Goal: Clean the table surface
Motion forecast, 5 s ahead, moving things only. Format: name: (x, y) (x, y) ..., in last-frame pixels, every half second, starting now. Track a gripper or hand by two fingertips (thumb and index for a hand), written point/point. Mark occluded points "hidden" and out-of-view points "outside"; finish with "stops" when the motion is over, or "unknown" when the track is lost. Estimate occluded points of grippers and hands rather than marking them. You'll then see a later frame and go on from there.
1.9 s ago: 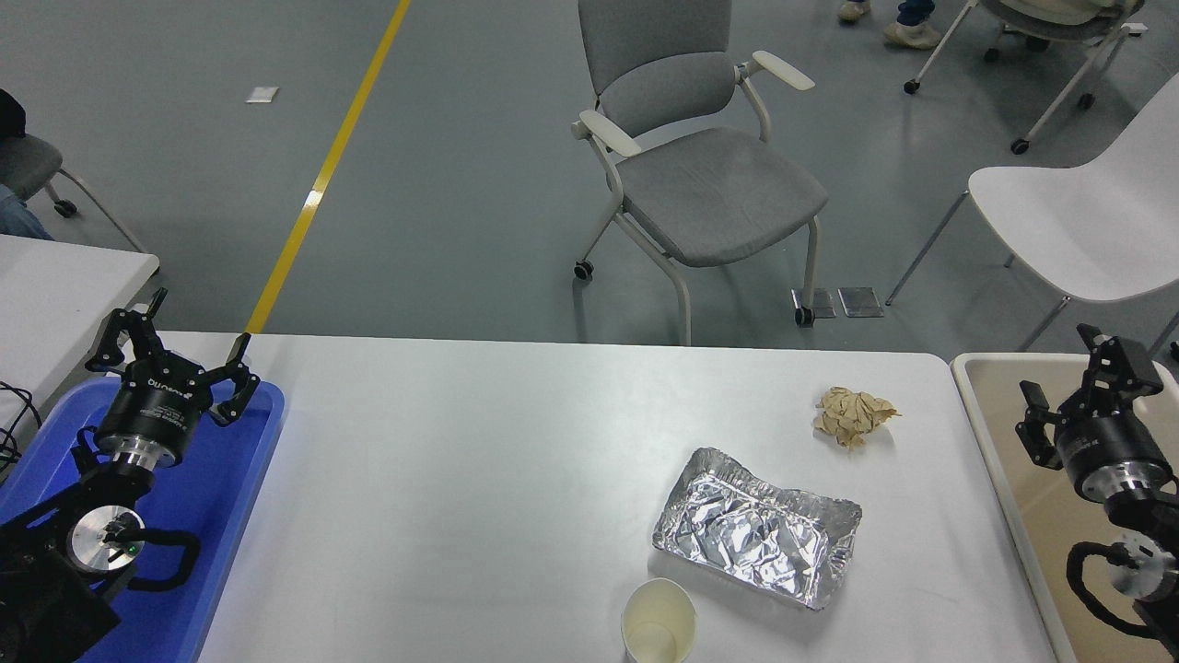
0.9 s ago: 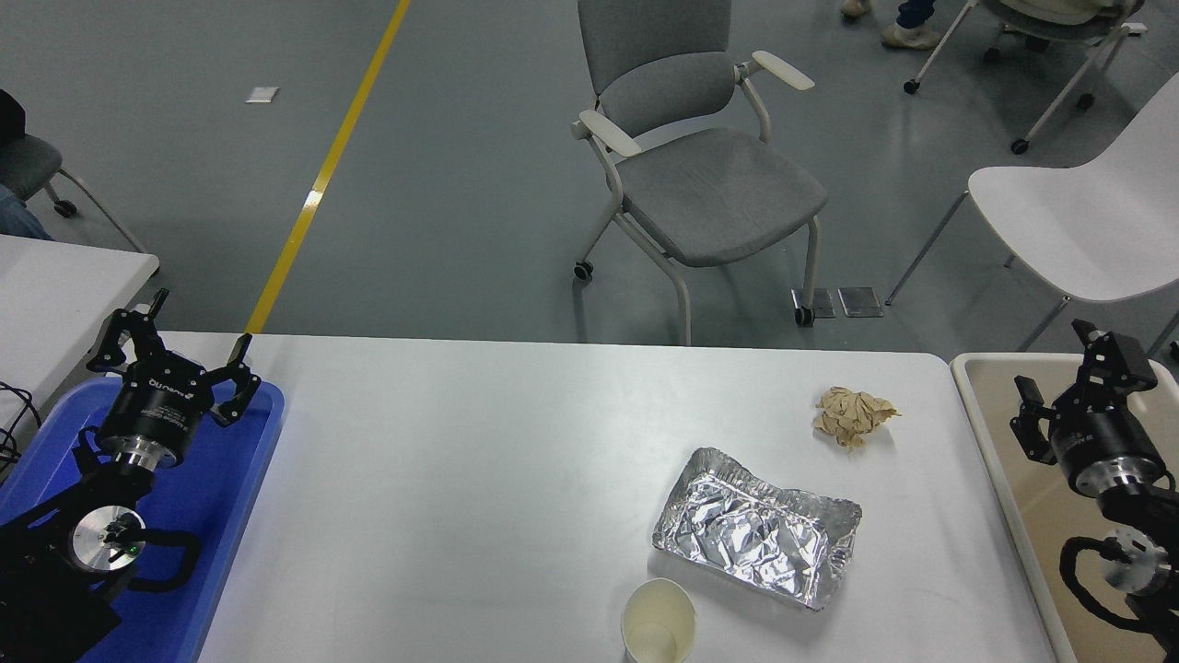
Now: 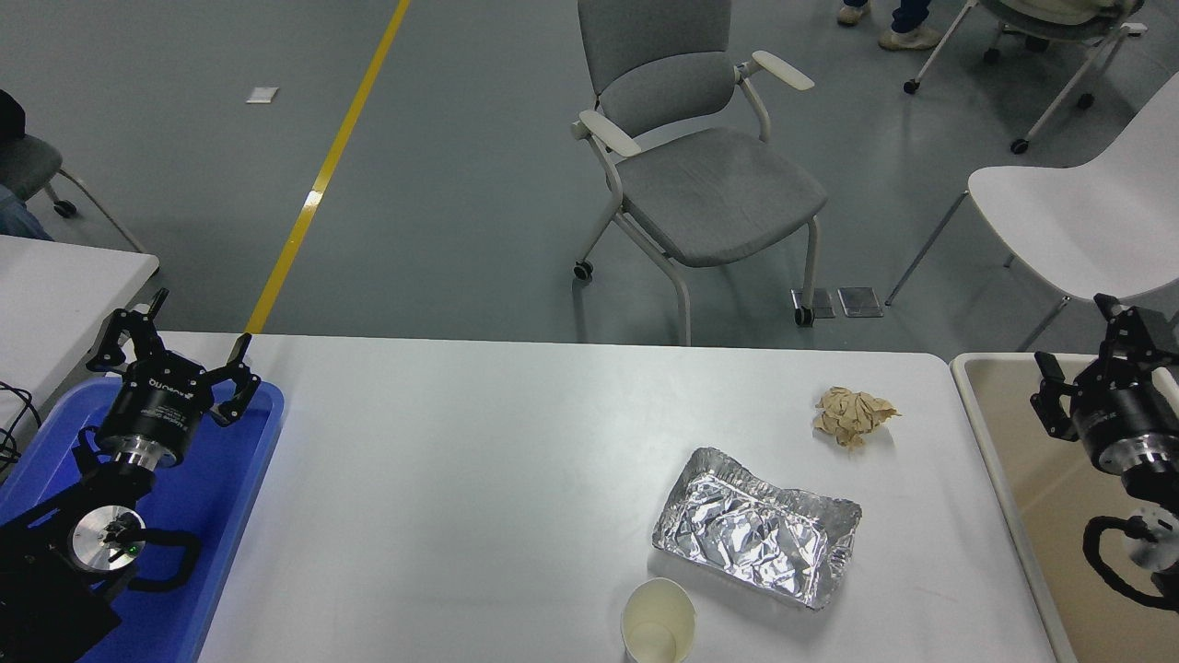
Rubik's cube: hidden hidden hidden hidden (1127, 118) (1047, 149) (945, 247) (841, 194) (700, 109) (590, 68) (554, 26)
grey office chair: (700, 162) (700, 162) (700, 162) (700, 162) (700, 162) (700, 162) (700, 162) (681, 162) (617, 147) (544, 116) (527, 106)
left hand: outside outside outside outside (1161, 99)/(1098, 144) (1061, 125)/(1024, 173) (944, 229)/(934, 268) (831, 185)/(841, 215) (689, 96)/(704, 125) (582, 53)/(590, 83) (542, 19)/(554, 42)
right hand: outside outside outside outside (1164, 107)/(1111, 155) (1075, 132)/(1044, 182) (972, 227)/(958, 260) (837, 174)/(855, 204) (702, 90)/(709, 122) (601, 51)/(600, 82) (569, 17)/(561, 42)
robot's right gripper: (1108, 291)/(1050, 344) (1115, 189)/(1079, 257) (996, 155)/(1013, 211) (758, 266)/(809, 257) (697, 433)/(738, 385) (702, 553)/(729, 489) (664, 592)/(696, 537) (674, 604)/(709, 560) (672, 613)/(710, 571) (656, 633)/(690, 592) (660, 621)/(671, 606)

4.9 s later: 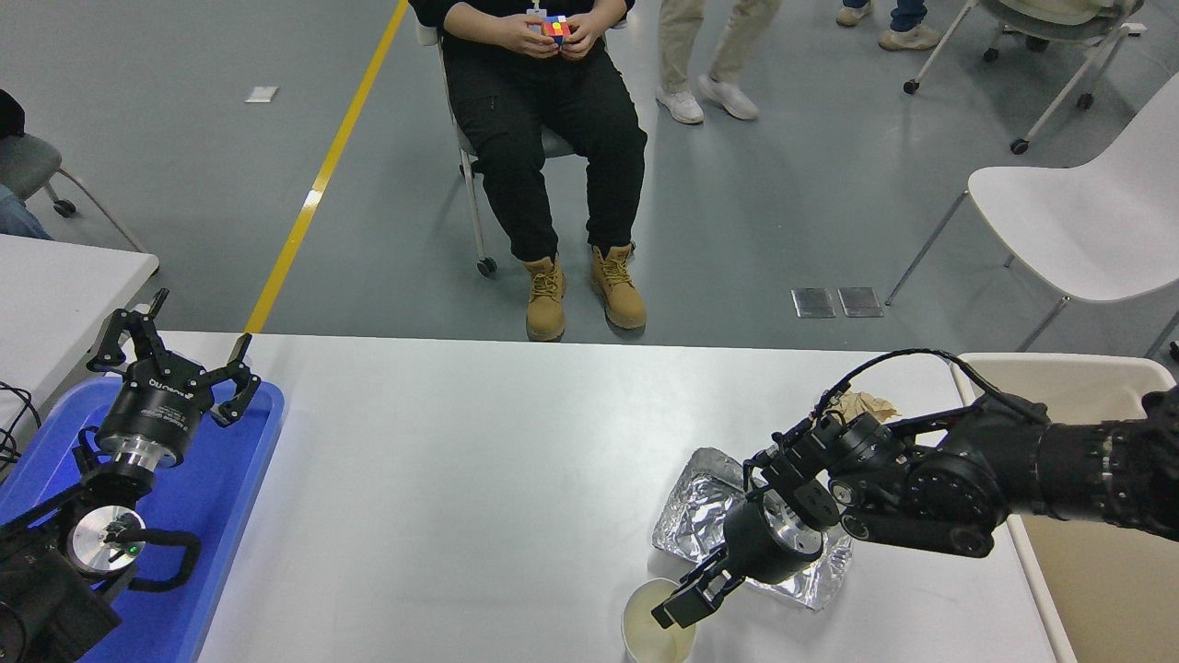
white paper cup: (658, 624) (658, 621) (637, 579) (605, 511) (553, 323) (708, 155) (990, 171) (1146, 285) hidden (1154, 513) (1118, 538)
Rubik's cube: (554, 29) (553, 11) (519, 13) (486, 22) (454, 64) (422, 108) (410, 118) (423, 105) (439, 67) (445, 42) (439, 31)
grey office chair: (527, 107) (525, 103) (516, 115) (504, 130) (476, 157) (446, 187) (443, 195) (464, 176) (480, 150) (484, 130) (488, 118)
left hand: (543, 22)/(556, 46) (536, 8)/(544, 24) (503, 10)/(514, 30) (470, 18)/(483, 40) (441, 47)/(447, 70) (407, 92)/(416, 117) (396, 109)/(410, 132) (411, 94)/(420, 116) (422, 57)/(424, 79) (430, 29)/(433, 49) (424, 18)/(431, 48)
right hand: (569, 20)/(562, 44) (569, 4)/(556, 33) (537, 8)/(524, 36) (504, 14)/(493, 45) (469, 40)/(466, 81) (437, 90)/(435, 123) (424, 100)/(410, 125) (428, 89)/(421, 111) (451, 56)/(441, 90) (461, 36)/(442, 60) (446, 24)/(433, 41)
robot's right gripper: (656, 626)/(675, 603) (665, 606)/(665, 606) (662, 597)/(662, 597) (617, 494)/(617, 494) (558, 326)/(558, 326) (712, 147)/(712, 147) (1026, 171)/(1026, 171) outside outside outside (1141, 557)/(1141, 557)

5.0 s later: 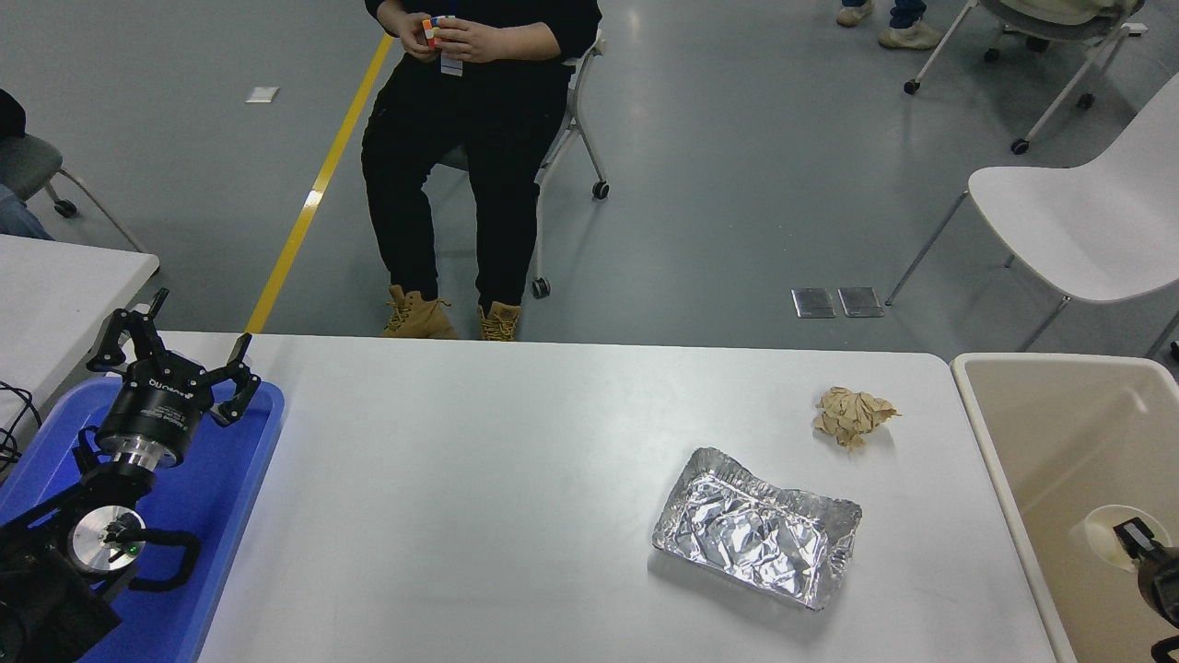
white paper cup: (1118, 538) (1093, 563) hidden hidden hidden hidden hidden hidden hidden hidden hidden
Rubik's cube: (438, 31) (440, 31) (439, 25) (431, 31) (415, 35) (434, 65) (448, 75) (456, 83) (447, 80) stops
grey office chair: (488, 118) (490, 114) (488, 119) (483, 129) (475, 140) (461, 154) stops
left hand: (424, 18)/(431, 48) (425, 17)/(427, 44) (423, 10)/(431, 44) (420, 17)/(420, 44) (402, 22)/(413, 52) (419, 62)/(442, 90) (433, 73)/(453, 103) (442, 80)/(459, 111) (432, 73)/(454, 105) stops
right hand: (446, 24)/(433, 41) (449, 15)/(438, 55) (453, 13)/(438, 41) (444, 17)/(435, 51) (424, 24)/(413, 42) (446, 47)/(447, 76) (456, 57)/(459, 84) stops
robot's right gripper: (1141, 557)/(1141, 557) (1143, 514)/outside (1145, 444)/outside outside outside outside/(1127, 85) outside/(998, 82) (994, 158)/(934, 221) (956, 253)/(905, 308) (979, 231)/(927, 288) (882, 190)/(894, 243)

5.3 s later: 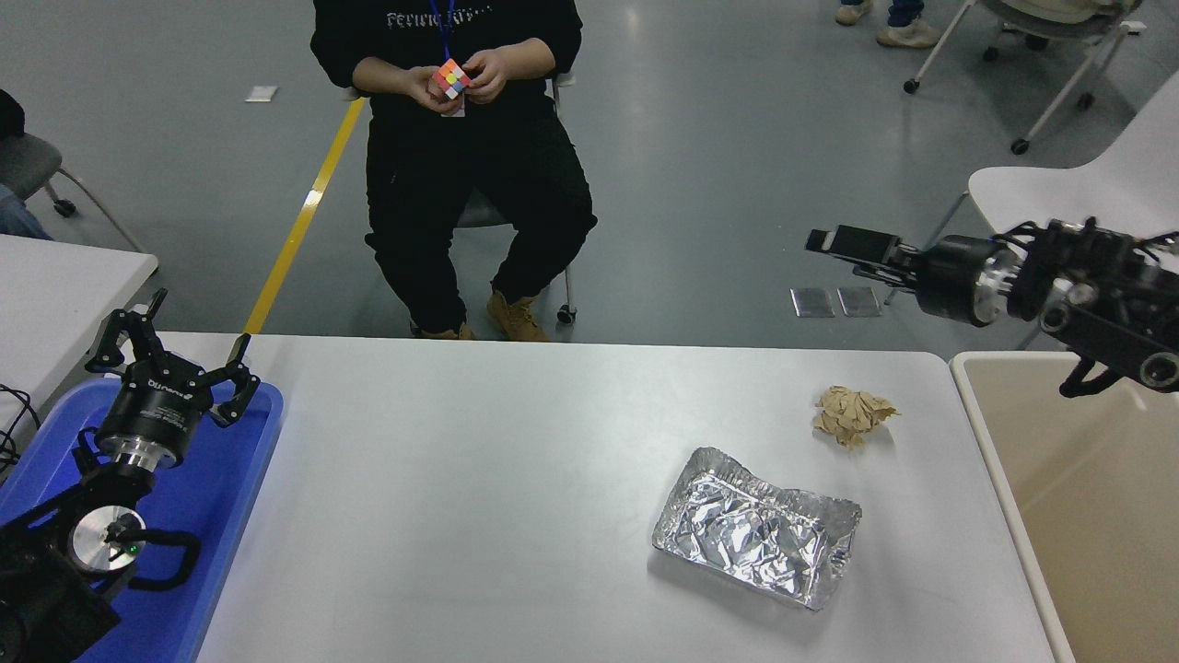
aluminium foil tray: (755, 529) (755, 529) (755, 529) (755, 529) (757, 526) (756, 522) (738, 502) (705, 428) (675, 306) (787, 206) (991, 166)
Rubik's cube: (449, 79) (450, 88) (453, 70) (449, 72) (447, 67) (447, 68) (446, 65) (449, 52) (458, 34) (452, 19) (436, 10)
grey office chair: (464, 158) (464, 158) (464, 158) (464, 158) (464, 158) (464, 158) (464, 156) (464, 148) (457, 130) (444, 117) (429, 109)
left hand: (435, 72)/(455, 105) (438, 73)/(448, 112) (433, 61)/(459, 96) (435, 63)/(455, 96) (433, 58)/(453, 90) (439, 54)/(454, 90) (436, 51)/(449, 76) (436, 39)/(446, 55) (447, 23)/(455, 40) (441, 11)/(450, 26) (424, 4)/(434, 19)
right hand: (468, 64)/(466, 87) (466, 68)/(464, 92) (473, 63)/(463, 81) (472, 66)/(468, 81) (466, 64)/(460, 82) (458, 60)/(452, 76) (459, 53)/(450, 75) (464, 42)/(451, 73) (469, 25)/(459, 58) (464, 11)/(455, 43) (453, 3)/(441, 33)
robot's right gripper: (792, 248)/(837, 267) (733, 411)/(779, 376) (733, 487)/(770, 438) (745, 505)/(778, 461) (756, 496)/(764, 484) (760, 499)/(760, 499) (742, 480)/(742, 480) (708, 399)/(708, 399) (686, 293)/(686, 293) (762, 172)/(762, 172) (1049, 182)/(1049, 182)

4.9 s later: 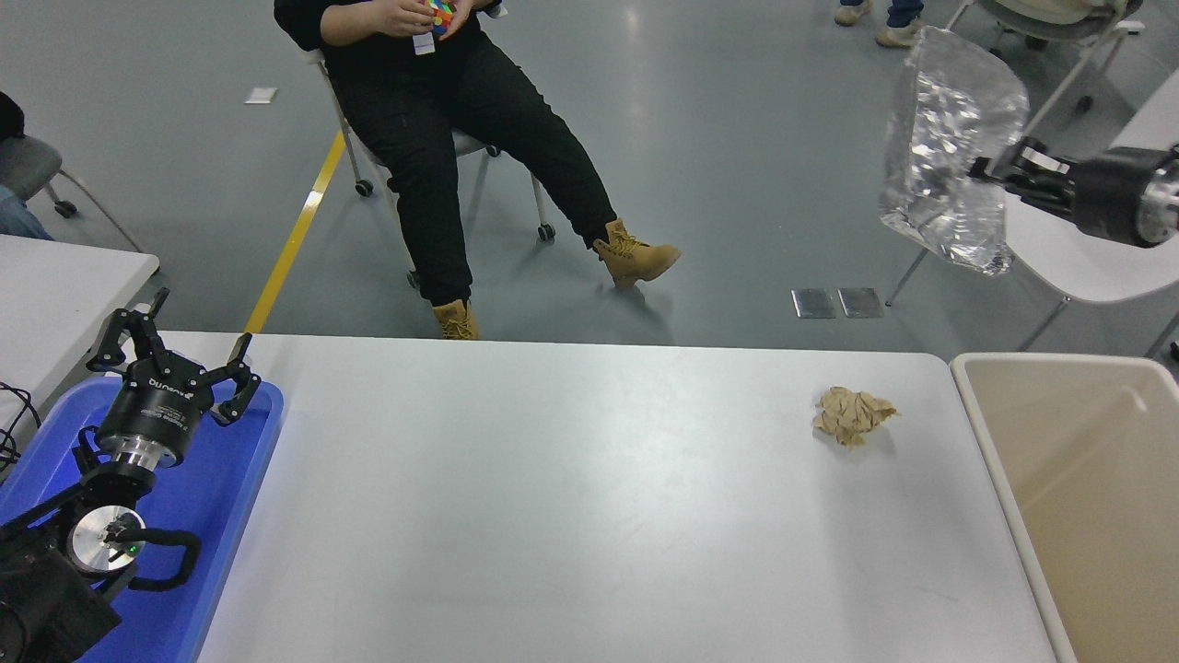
aluminium foil tray: (952, 149) (1148, 235) hidden (1161, 438) (1127, 497) (1111, 501) (1111, 501) (1103, 512) hidden hidden hidden
Rubik's cube: (438, 11) (426, 7) (442, 33) (439, 38) (453, 44) (470, 53) (457, 59) (451, 62) (443, 51) (439, 37) (437, 33)
grey office chair: (431, 111) (420, 103) (420, 103) (427, 110) (438, 122) (438, 136) (433, 147) (434, 143) (441, 132) stops
left hand: (427, 4)/(437, 17) (411, 4)/(426, 28) (420, 20)/(436, 35) (422, 29)/(438, 56) (435, 37)/(451, 59) (453, 31)/(460, 46) (439, 55)/(459, 77) (434, 48)/(448, 68) (428, 41)/(445, 71) (424, 29)/(440, 59) (420, 29)/(439, 59)
right hand: (455, 4)/(442, 35) (444, 2)/(435, 26) (444, 13)/(455, 42) (448, 18)/(457, 51) (461, 24)/(462, 59) (475, 31)/(481, 75) (463, 42)/(470, 74) (458, 43)/(464, 78) (452, 33)/(457, 66) (451, 20)/(453, 56) (451, 15)/(449, 51)
robot's right gripper: (994, 170)/(994, 170) outside outside outside outside (1164, 526)/(1164, 526) (1161, 521)/(1169, 528) (1166, 482)/outside outside outside outside

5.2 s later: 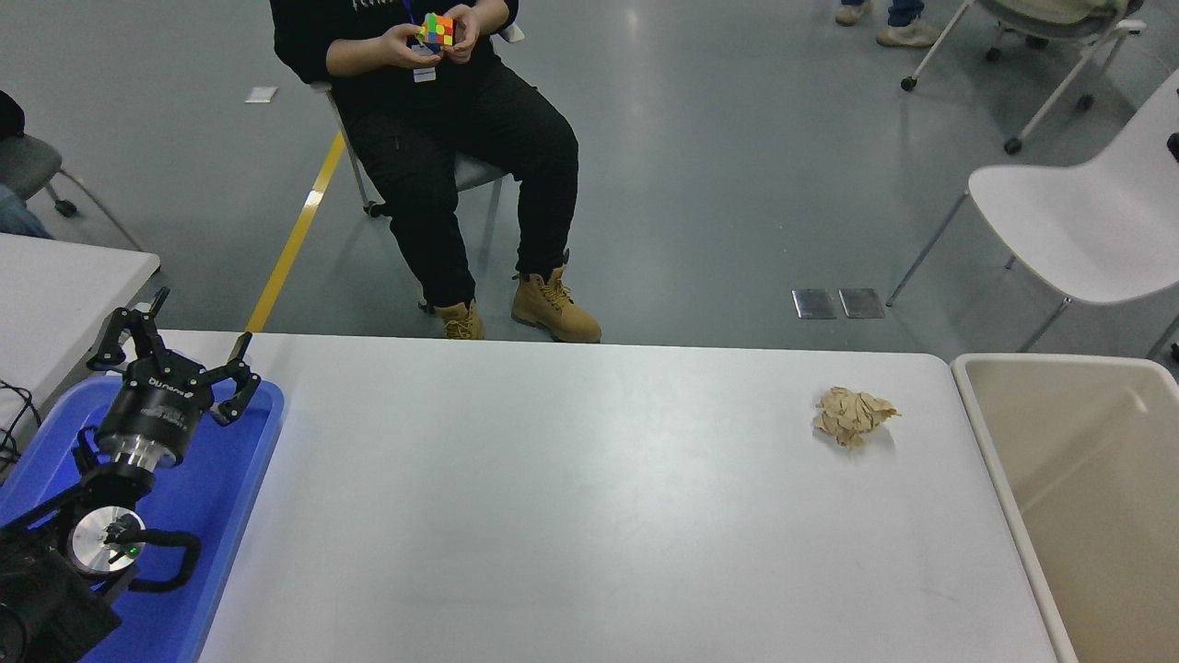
Rubik's cube: (437, 31) (438, 53) (439, 75) (454, 104) (451, 80) (447, 78) (436, 58) (430, 34) (444, 29) (451, 34) (451, 39)
grey office chair: (437, 129) (415, 147) (408, 155) (426, 159) (453, 162) (464, 153) (474, 138) (481, 119) stops
left hand: (418, 29)/(438, 59) (422, 44)/(435, 72) (421, 74)/(441, 96) (437, 91)/(450, 115) (435, 70)/(449, 95) (433, 63)/(440, 92) (421, 48)/(430, 77) (415, 28)/(428, 54) (431, 18)/(447, 51) (439, 20)/(452, 53) (440, 22)/(448, 55)
right hand: (451, 13)/(448, 50) (449, 35)/(453, 68) (450, 56)/(450, 93) (461, 84)/(461, 120) (462, 63)/(463, 99) (457, 60)/(457, 97) (447, 46)/(446, 74) (444, 26)/(440, 44) (461, 17)/(453, 38) (470, 24)/(461, 50) (470, 29)/(459, 57)
robot's right gripper: outside (1080, 34)/(1013, 113) (977, 191)/(926, 251) (970, 220)/(921, 277) (969, 160)/(942, 224) (859, 251)/(909, 264) (824, 360)/(877, 332) (816, 414)/(865, 379) (811, 425)/(862, 391) (801, 416)/(853, 387) (794, 428)/(846, 400)

